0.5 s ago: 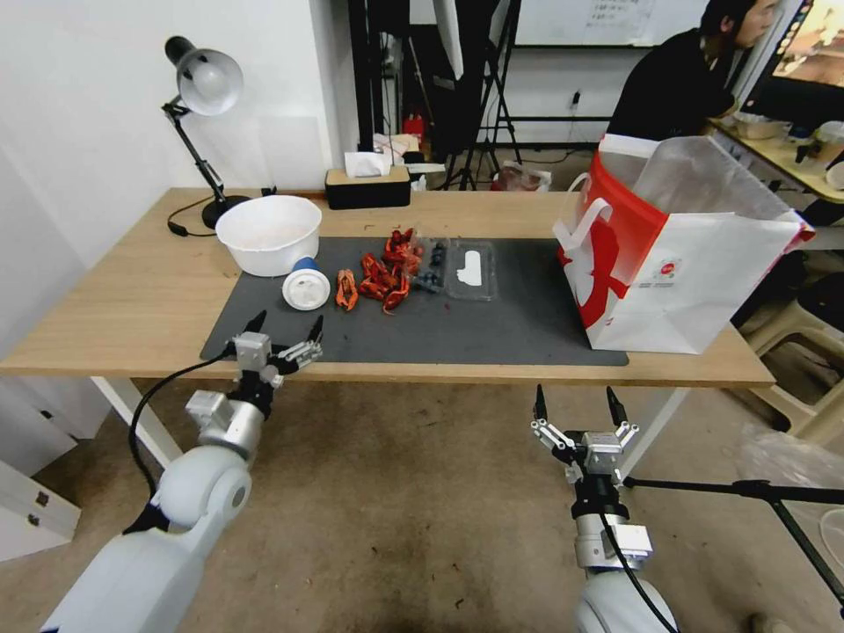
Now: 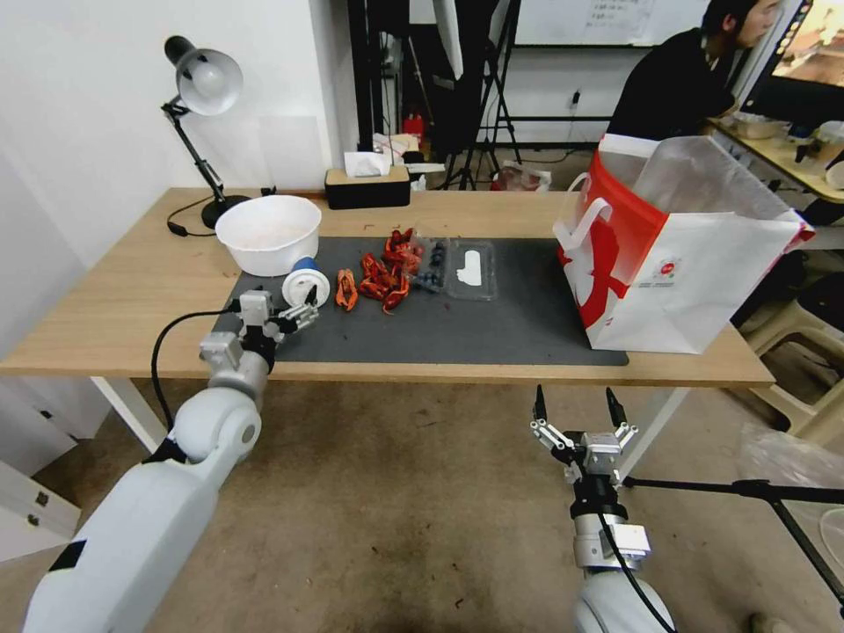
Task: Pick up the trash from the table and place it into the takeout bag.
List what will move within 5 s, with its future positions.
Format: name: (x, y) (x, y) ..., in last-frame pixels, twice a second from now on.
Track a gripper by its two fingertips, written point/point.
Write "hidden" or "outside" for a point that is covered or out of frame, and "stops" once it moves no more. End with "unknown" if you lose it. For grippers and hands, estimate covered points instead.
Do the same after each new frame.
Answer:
blue paper cup with white lid: (305, 282) (305, 281) (306, 280) (309, 277) (323, 263) (358, 245) (438, 205) (524, 166) (591, 161) (658, 156) (698, 153)
robot's left gripper: (263, 287)/(315, 286) (274, 288)/(323, 280) (285, 287)/(333, 278) (288, 289)/(329, 281) (297, 287)/(328, 284) (350, 250)/(377, 261) (418, 212)/(444, 230) (535, 143)/(564, 167) (632, 108)/(663, 136) (683, 147)/(713, 176) (654, 136)/(701, 180)

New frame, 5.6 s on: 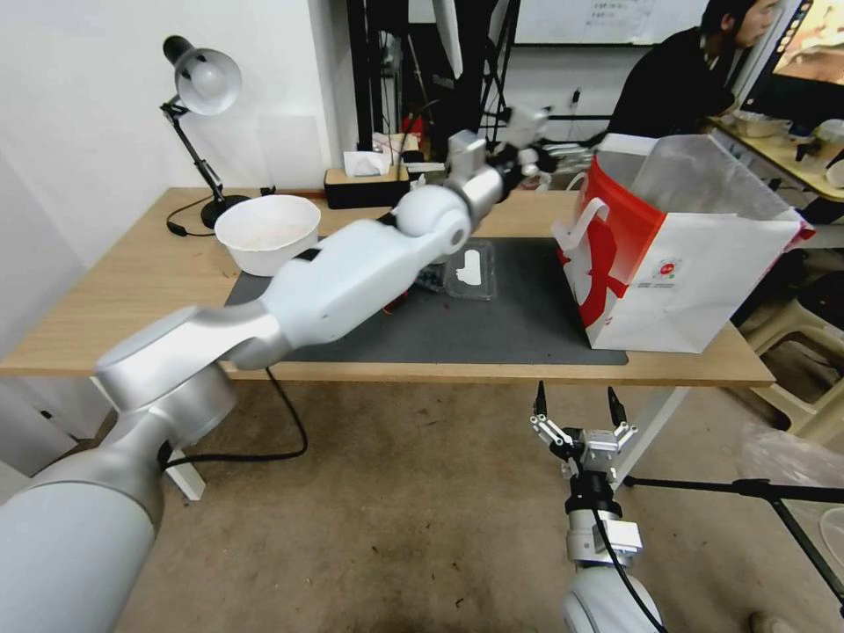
robot's left gripper: (553, 109)/(608, 130) (460, 157)/(509, 170) (355, 192)/(401, 202) (297, 229)/(345, 236) (260, 265)/(311, 273) (244, 299)/(297, 307) (218, 329)/(276, 337) (213, 348)/(271, 355) stops
robot's right gripper: (608, 389)/(541, 384) (609, 390)/(542, 384) (605, 391)/(539, 386) (598, 391)/(532, 387) (598, 391)/(532, 388) (599, 390)/(533, 386) (597, 383)/(531, 379) (594, 377)/(529, 373) stops

